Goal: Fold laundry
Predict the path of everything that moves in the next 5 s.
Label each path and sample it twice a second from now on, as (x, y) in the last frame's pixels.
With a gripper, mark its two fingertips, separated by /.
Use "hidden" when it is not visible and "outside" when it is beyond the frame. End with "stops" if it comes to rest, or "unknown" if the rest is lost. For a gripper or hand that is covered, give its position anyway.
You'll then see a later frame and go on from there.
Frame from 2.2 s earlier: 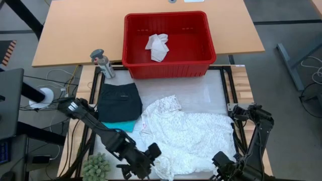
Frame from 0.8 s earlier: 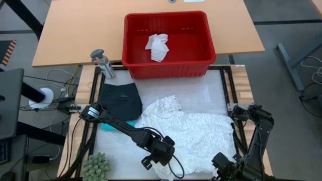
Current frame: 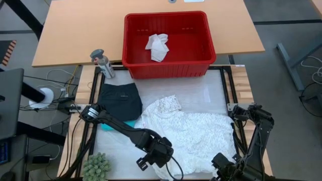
white patterned shirt: (186, 139) (186, 139) (186, 139) (185, 139) (181, 144) (184, 135) (185, 132) stops
robot's left gripper: (159, 158)/(156, 161) (163, 153)/(155, 161) (160, 154)/(159, 154) (135, 149)/(135, 149) (124, 161)/(124, 161) (141, 129)/(141, 129) (158, 112)/(158, 112) (161, 112)/(161, 112) (160, 119)/(159, 123) (167, 99)/(167, 108) (173, 93)/(172, 101)
robot's right gripper: (221, 172)/(221, 172) (220, 173)/(221, 173) (220, 174)/(221, 173) (219, 174)/(220, 173) outside (218, 168)/(218, 168) (213, 158)/(213, 158) (213, 158)/(214, 158) (213, 157)/(213, 157) (210, 156)/(211, 156) (209, 154)/(210, 154)

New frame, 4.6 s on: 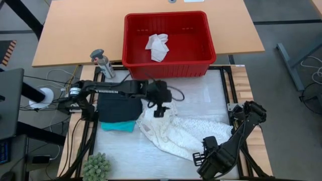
white patterned shirt: (185, 132) (185, 132) (185, 132) (185, 132) (183, 119) (181, 119) (180, 114) (180, 108) (180, 104) stops
robot's left gripper: (170, 97)/(170, 107) (172, 94)/(171, 101) (168, 101)/(166, 107) (165, 104)/(165, 105) (150, 90)/(150, 90) (149, 95)/(149, 95) (145, 94)/(145, 94) (146, 95)/(146, 95) (147, 96)/(147, 96) (147, 100)/(147, 100) (144, 103)/(144, 103)
robot's right gripper: (210, 155)/(211, 155) (209, 154)/(210, 154) (204, 154)/(205, 154) (201, 153)/(202, 153) (203, 150)/(204, 150) (198, 131)/(198, 131) (201, 113)/(201, 113) (201, 97)/(202, 97) (206, 82)/(207, 82) (204, 76)/(207, 75) (196, 83)/(201, 80)

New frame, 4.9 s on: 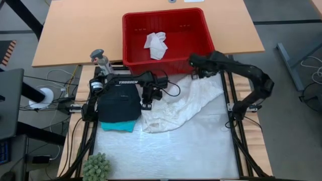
white patterned shirt: (180, 104) (175, 103) (176, 103) (176, 103) (176, 103) (179, 109) (181, 116) (184, 123) stops
robot's left gripper: (147, 104)/(147, 104) (141, 97)/(141, 97) (147, 96)/(145, 99) (151, 96)/(150, 102) (157, 118)/(156, 122) (151, 127)/(150, 132) (148, 121)/(147, 126) (151, 123)/(151, 128) (151, 124)/(151, 129) (149, 127)/(150, 131) (149, 128)/(150, 133)
robot's right gripper: (201, 77)/(206, 76) (180, 106)/(183, 102) (179, 113)/(182, 109) (180, 113)/(182, 108) (185, 115)/(187, 111) (186, 135)/(188, 132) (181, 160)/(182, 157) (176, 132)/(176, 124) (173, 139)/(171, 130) (170, 137)/(167, 129) (169, 130)/(169, 128)

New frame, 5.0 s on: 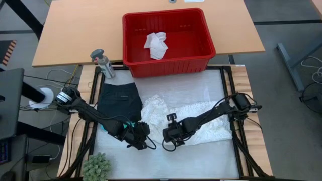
robot's left gripper: (149, 128)/(150, 133) (149, 126)/(150, 131) (146, 127)/(147, 131) (134, 112)/(137, 115) (140, 112)/(146, 117) (143, 102)/(146, 109) (148, 107)/(150, 113) (147, 112)/(147, 112) (142, 119)/(142, 119) (137, 129)/(137, 130) (131, 117)/(131, 118)
robot's right gripper: (169, 130)/(169, 128) (167, 112)/(167, 111) (177, 99)/(178, 97) (180, 96)/(183, 90) (189, 89)/(193, 82) (192, 93)/(196, 86) (193, 96)/(196, 89) (193, 97)/(196, 89) (193, 100)/(195, 92) (192, 104)/(194, 96) (172, 120)/(171, 111)

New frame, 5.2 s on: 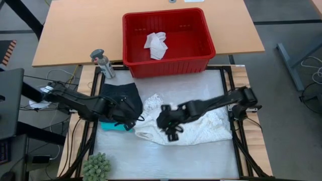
robot's left gripper: (130, 113)/(131, 113) (128, 112)/(129, 113) (128, 112)/(129, 113) (128, 113)/(129, 114) (128, 113)/(129, 114) (129, 113)/(129, 113) (129, 112)/(129, 112) (132, 112)/(132, 112) (139, 130)/(139, 131) (150, 141)/(150, 141) (152, 145)/(152, 145)
robot's right gripper: (161, 132)/(159, 124) (149, 141)/(149, 133) (147, 135)/(148, 128) (147, 133)/(147, 127) (147, 135)/(147, 128) (151, 132)/(151, 130) (145, 138)/(145, 138) (152, 154)/(151, 148) (169, 134)/(167, 127) (168, 125)/(166, 118) (158, 133)/(156, 125)

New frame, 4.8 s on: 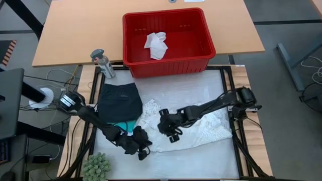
robot's right gripper: (162, 132)/(159, 125) (157, 133)/(155, 126) (155, 124)/(155, 123) (148, 105)/(148, 104) (159, 103)/(158, 96) (200, 119)/(199, 114) (205, 117)/(206, 111) (212, 104)/(212, 104) (211, 100)/(212, 97) (213, 108)/(216, 103) (217, 108)/(220, 103)

